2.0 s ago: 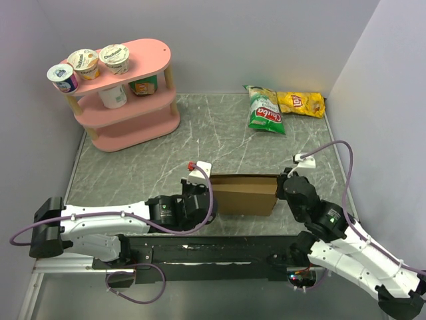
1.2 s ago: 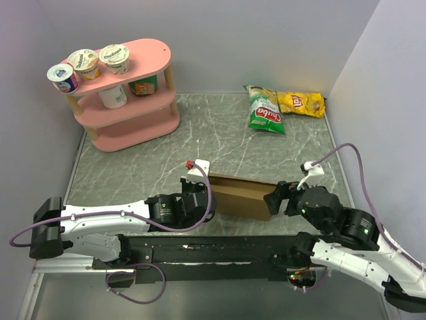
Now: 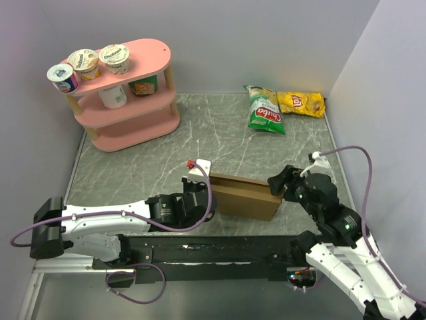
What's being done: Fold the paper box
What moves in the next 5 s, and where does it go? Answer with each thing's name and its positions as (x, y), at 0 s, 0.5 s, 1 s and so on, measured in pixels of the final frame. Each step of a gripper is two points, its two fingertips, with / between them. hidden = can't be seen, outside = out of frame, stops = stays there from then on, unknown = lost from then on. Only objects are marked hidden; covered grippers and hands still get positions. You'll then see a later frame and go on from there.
robot's left gripper: (204, 181)/(204, 181) (195, 179)/(208, 182) (196, 197)/(215, 212) (188, 168)/(206, 171) (193, 173)/(209, 174) (201, 177)/(208, 177) (201, 179)/(205, 178) stops
robot's right gripper: (269, 179)/(287, 182) (274, 181)/(286, 184) (274, 179)/(285, 183) (273, 179)/(284, 182) (272, 178)/(283, 181) (272, 178)/(283, 181) (272, 178)/(283, 181) (269, 182)/(286, 187) (271, 183)/(291, 187) (280, 189)/(295, 192) (284, 188)/(284, 189)

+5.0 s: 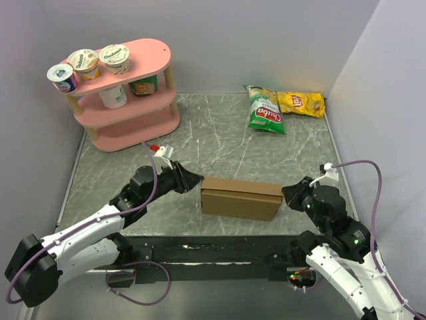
brown cardboard box: (240, 199) (240, 199) (240, 202) (240, 202) (240, 202) (241, 201) (242, 201) (243, 201) (243, 199) (238, 191) (231, 185)
robot's left gripper: (199, 177)/(202, 177) (188, 177)/(203, 178) (189, 185)/(203, 186) (194, 192)/(205, 191) (198, 193)/(204, 193) (200, 193)/(206, 192) (201, 193)/(207, 193) (203, 192)/(208, 193) (203, 189)/(208, 189) (200, 171)/(205, 171) (195, 160)/(199, 160)
robot's right gripper: (284, 188)/(284, 189) (283, 188)/(283, 188) (282, 188)/(282, 188) (282, 187)/(282, 187) (282, 187)/(282, 187) (283, 187)/(283, 187) (283, 187)/(284, 188) (284, 191)/(286, 192) (285, 192)/(285, 192) (278, 192)/(278, 192) (264, 193)/(264, 193)

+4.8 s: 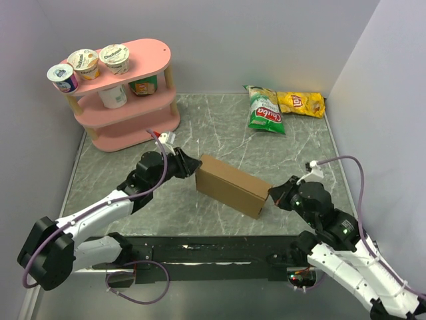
brown cardboard box: (232, 186) (228, 184) (224, 183) stops
robot's left gripper: (197, 163)/(201, 164) (194, 157)/(197, 158) (191, 158)/(194, 158) (191, 161)/(194, 161) (191, 161)/(194, 161) (191, 161)/(194, 161) (191, 161)/(194, 161) (191, 161)/(194, 161) (191, 160)/(194, 161) (185, 161)/(196, 162) (182, 160)/(192, 160)
robot's right gripper: (269, 191)/(269, 191) (260, 192)/(261, 192) (249, 188)/(259, 192) (256, 205)/(268, 209) (255, 204)/(270, 208) (251, 193)/(262, 198) (255, 196)/(264, 200) (256, 196)/(259, 197) stops

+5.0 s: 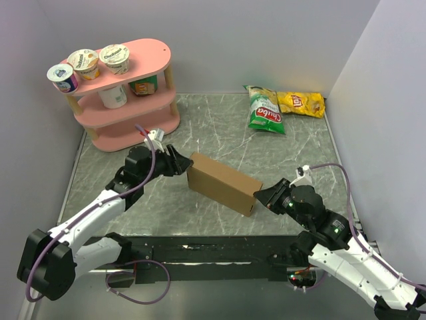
brown cardboard box: (223, 183) (223, 183) (223, 183) (222, 184) (220, 185) (218, 185) (217, 187) (225, 190) (230, 189) (239, 180) (241, 172)
robot's left gripper: (182, 160)/(191, 160) (186, 160)/(190, 159) (187, 160)/(189, 160) (185, 164)/(187, 163) (180, 169)/(182, 169) (180, 171)/(182, 171) (175, 177)/(180, 176) (169, 208)/(178, 202) (189, 201)/(198, 197) (205, 169)/(211, 166) (205, 148)/(212, 144)
robot's right gripper: (256, 194)/(258, 196) (255, 194)/(258, 195) (255, 194)/(258, 195) (255, 195)/(257, 197) (252, 197)/(255, 198) (249, 200)/(258, 203) (246, 208)/(258, 209) (244, 221)/(258, 221) (245, 216)/(262, 217) (236, 215)/(253, 216) (218, 198)/(237, 197)

